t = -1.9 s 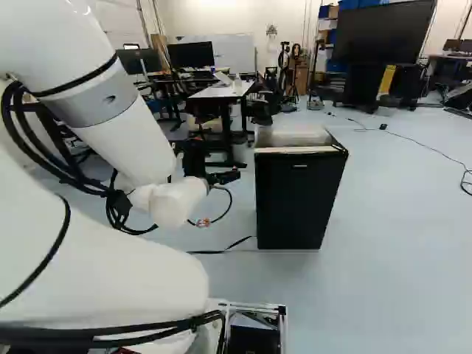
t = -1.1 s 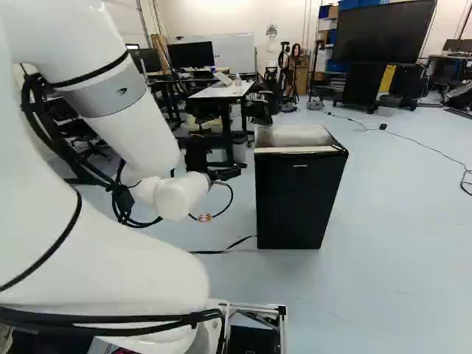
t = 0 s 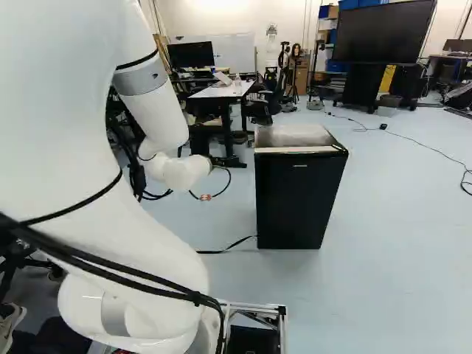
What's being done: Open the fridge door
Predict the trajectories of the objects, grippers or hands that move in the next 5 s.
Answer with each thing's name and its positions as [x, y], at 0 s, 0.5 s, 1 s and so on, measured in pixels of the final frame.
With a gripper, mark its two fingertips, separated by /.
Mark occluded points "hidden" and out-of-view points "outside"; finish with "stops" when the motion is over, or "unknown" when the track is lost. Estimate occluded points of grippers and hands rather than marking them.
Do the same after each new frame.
black mini fridge door: [298, 199] [298, 199] [298, 199] [298, 199] [298, 199] [298, 199] [298, 199] [302, 201] [302, 209] [307, 215] [312, 220]
robot's right gripper: [206, 156]/[235, 157] [212, 157]/[239, 160] [221, 161]/[245, 167] [229, 163]/[252, 172] [238, 162]/[260, 173] [247, 160]/[265, 174] [252, 158]/[269, 175] [261, 162]/[275, 181] [270, 177]/[279, 201] [277, 197]/[279, 228] [281, 209]/[277, 243]

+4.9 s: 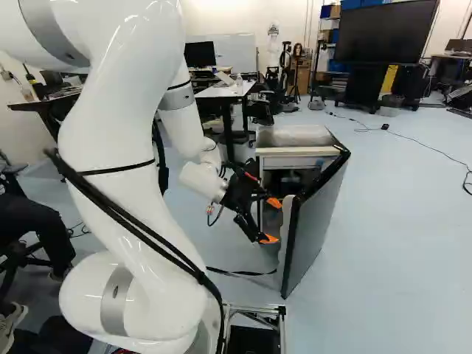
black mini fridge door: [311, 220] [314, 222] [314, 223] [316, 224] [321, 226] [332, 229] [344, 232] [351, 233] [350, 233] stops
robot's right gripper: [281, 209]/[277, 243] [285, 207]/[282, 241] [293, 203]/[289, 237] [308, 201]/[301, 236] [326, 202]/[315, 236] [343, 202]/[329, 236] [361, 202]/[344, 235] [371, 204]/[352, 237] [356, 204]/[340, 238] [339, 201]/[329, 236] [321, 195]/[319, 230]

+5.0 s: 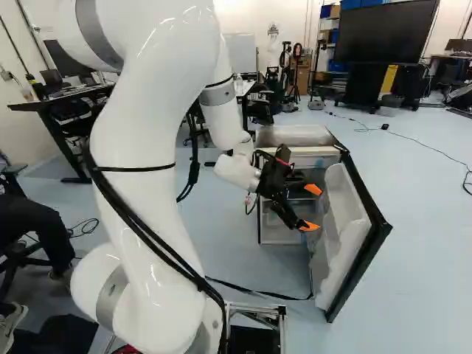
robot's right gripper: [321, 195]/[319, 230] [302, 190]/[308, 223] [292, 188]/[301, 219] [290, 186]/[301, 216] [285, 181]/[299, 210] [276, 174]/[294, 199] [261, 166]/[284, 187] [241, 162]/[268, 176] [224, 163]/[254, 171] [212, 166]/[244, 170] [205, 168]/[237, 169]

